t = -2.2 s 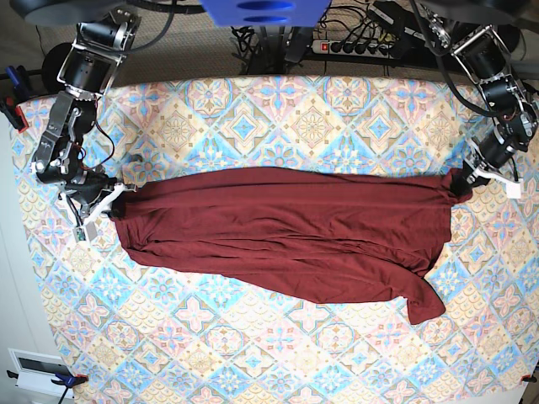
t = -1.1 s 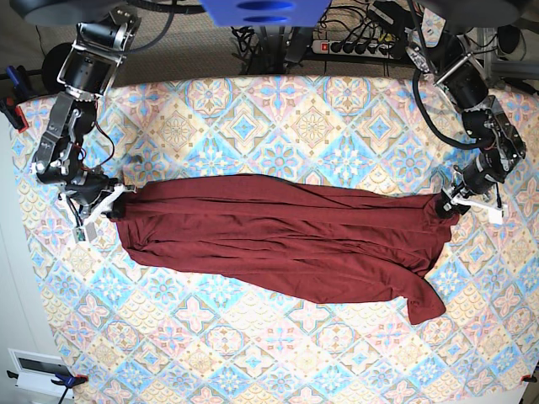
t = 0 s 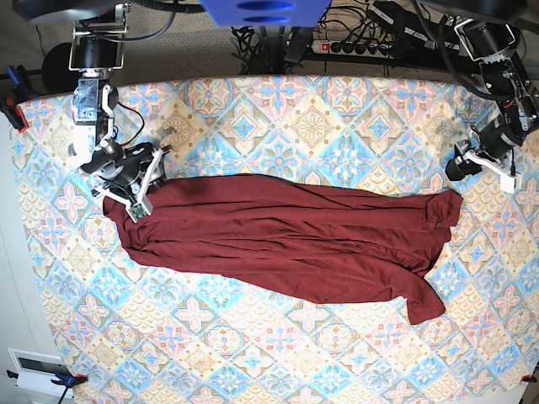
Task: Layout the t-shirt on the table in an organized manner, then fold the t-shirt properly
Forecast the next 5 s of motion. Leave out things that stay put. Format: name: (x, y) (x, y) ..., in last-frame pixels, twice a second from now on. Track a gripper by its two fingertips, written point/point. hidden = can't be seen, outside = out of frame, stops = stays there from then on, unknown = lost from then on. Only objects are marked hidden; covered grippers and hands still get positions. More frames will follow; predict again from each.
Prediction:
dark red t-shirt: (294, 237) (294, 237) (294, 237) (294, 237) (294, 237) (294, 237) (295, 233) (298, 218) (301, 203) (303, 188) (303, 172)
robot's left gripper: (463, 174)/(449, 179) (428, 193)/(414, 200) (414, 206)/(405, 216) (412, 212)/(411, 213) (420, 209)/(419, 209) (420, 209)/(419, 209) (420, 208)/(419, 209) (425, 209)/(424, 209) (434, 181)/(432, 181) (440, 149)/(439, 149) (441, 124)/(439, 124)
robot's right gripper: (158, 179)/(146, 185) (157, 177)/(144, 183) (157, 183)/(144, 189) (136, 188)/(123, 193) (131, 171)/(119, 170) (144, 193)/(129, 188) (147, 206)/(135, 200) (132, 211)/(131, 211) (111, 174)/(110, 174) (104, 142)/(103, 141) (93, 125)/(92, 125)

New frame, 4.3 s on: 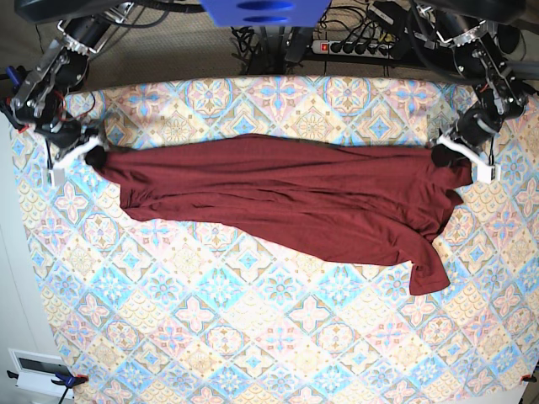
dark red t-shirt: (303, 194) (303, 178) (303, 162) (303, 152) (303, 152) (303, 152) (303, 152) (307, 155) (314, 159) stops
robot's left gripper: (438, 164)/(437, 164) (442, 132)/(441, 132) (440, 123)/(438, 123) (459, 115)/(451, 118) (484, 173)/(473, 177) (444, 210)/(431, 213) (424, 226)/(411, 228) (432, 282)/(430, 283) (448, 269)/(438, 277) (460, 251)/(444, 264) (465, 244)/(452, 259)
robot's right gripper: (103, 156)/(102, 156) (103, 125)/(102, 125) (95, 124)/(94, 124) (95, 123)/(94, 122) (94, 125)/(86, 124) (103, 171)/(94, 172) (134, 168)/(126, 171) (144, 167)/(135, 170) (174, 172)/(161, 184) (205, 161)/(197, 178) (206, 175)/(201, 188)

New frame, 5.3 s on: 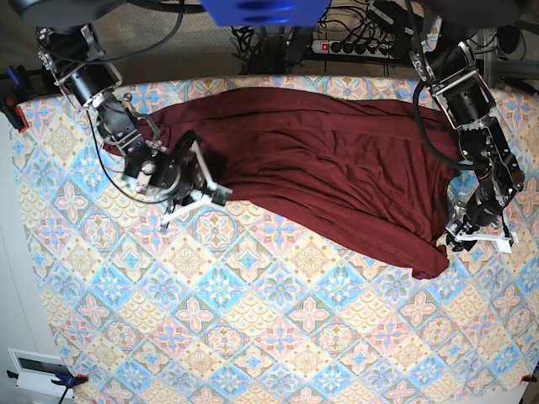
dark red t-shirt: (317, 161) (301, 178) (298, 182) stops
robot's left gripper: (465, 236)/(452, 251) (464, 220)/(450, 234) (448, 221)/(430, 231) (444, 226)/(426, 236) (449, 221)/(448, 221) (469, 213)/(468, 213) (466, 216)/(458, 222) (442, 235)/(426, 242) (437, 237)/(421, 244) (426, 239)/(425, 239) (442, 244)/(441, 244)
robot's right gripper: (198, 193)/(197, 194) (160, 228)/(160, 228) (174, 229)/(162, 244) (172, 224)/(160, 238) (152, 214)/(139, 223) (141, 224)/(127, 230) (137, 221)/(120, 227) (130, 212)/(128, 212) (129, 212)/(128, 212) (130, 212)/(128, 212) (134, 216)/(125, 220)

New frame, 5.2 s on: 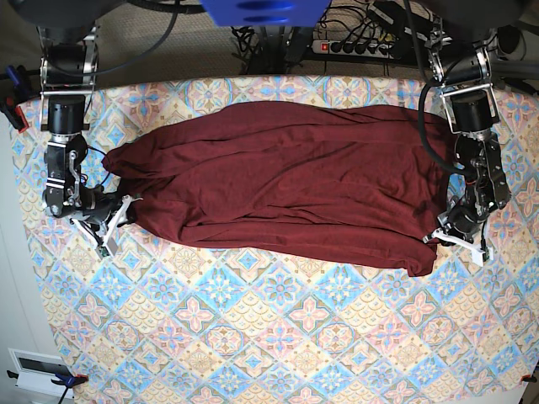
dark red t-shirt: (298, 182) (296, 185) (293, 189) (284, 195) (283, 196) (283, 196) (283, 196) (284, 194) (284, 192) (284, 188) (289, 186)
robot's left gripper: (441, 243)/(441, 244) (450, 246)/(449, 247) (464, 252)/(463, 252) (488, 260)/(487, 261) (449, 242)/(446, 244) (431, 224)/(416, 231) (421, 227)/(417, 228) (440, 261)/(440, 261) (457, 249)/(456, 250) (472, 238)/(472, 238) (465, 206)/(465, 206)
robot's right gripper: (133, 210)/(125, 212) (125, 210)/(123, 211) (116, 246)/(115, 247) (101, 252)/(100, 252) (103, 251)/(102, 252) (103, 250)/(102, 251) (106, 241)/(105, 242) (104, 246)/(103, 247) (105, 239)/(104, 240) (90, 228)/(88, 229) (94, 212)/(93, 213)

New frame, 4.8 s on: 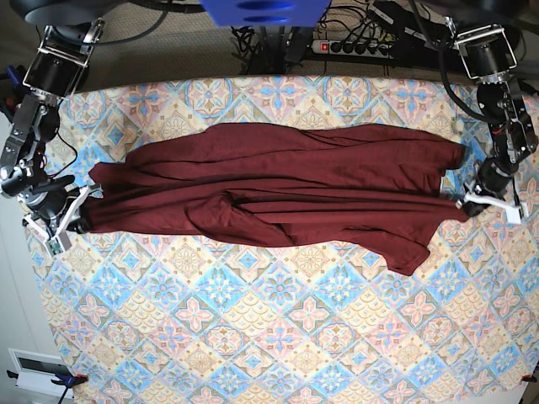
dark red t-shirt: (286, 186) (294, 185) (299, 184) (299, 184) (299, 184) (299, 184) (297, 183) (295, 182) stops
robot's left gripper: (468, 218)/(467, 219) (446, 195)/(446, 195) (449, 183)/(440, 187) (448, 237)/(434, 245) (418, 262)/(403, 270) (400, 267)/(399, 267) (443, 272)/(442, 273) (489, 209)/(488, 209) (464, 219)/(463, 219) (466, 227)/(465, 227) (467, 240)/(466, 240)
robot's right gripper: (88, 224)/(86, 225) (109, 200)/(108, 201) (111, 196)/(105, 200) (115, 218)/(105, 224) (118, 217)/(108, 224) (117, 218)/(107, 225) (118, 214)/(108, 221) (119, 212)/(109, 219) (130, 202)/(121, 209) (126, 223)/(111, 231) (145, 234)/(130, 241)

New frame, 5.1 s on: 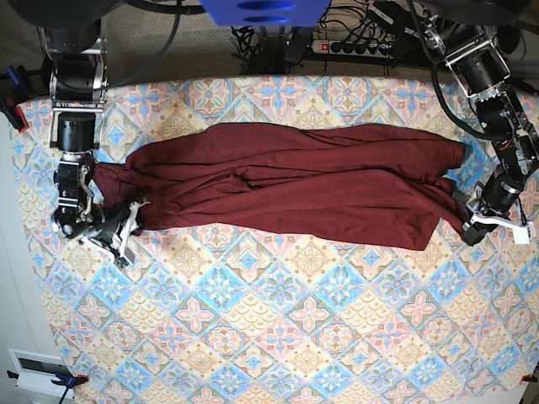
dark red t-shirt: (293, 181) (291, 189) (282, 195) (275, 204) (269, 214) (265, 221) (265, 221) (267, 221) (297, 237) (317, 241) (311, 237)
robot's left gripper: (467, 244)/(467, 244) (455, 272)/(455, 272) (484, 286)/(483, 286) (537, 309)/(537, 309) (537, 317)/(530, 325) (478, 233)/(462, 239) (440, 180)/(425, 188) (412, 200)/(411, 201) (502, 304)/(501, 305) (508, 326)/(507, 327) (491, 284)/(479, 299)
robot's right gripper: (140, 222)/(131, 227) (90, 220)/(89, 221) (65, 204)/(63, 204) (81, 239)/(79, 239) (92, 333)/(90, 333) (86, 325)/(85, 325) (85, 329)/(83, 329) (84, 329)/(83, 329) (85, 329)/(83, 329) (108, 318)/(107, 318) (116, 292)/(103, 296)

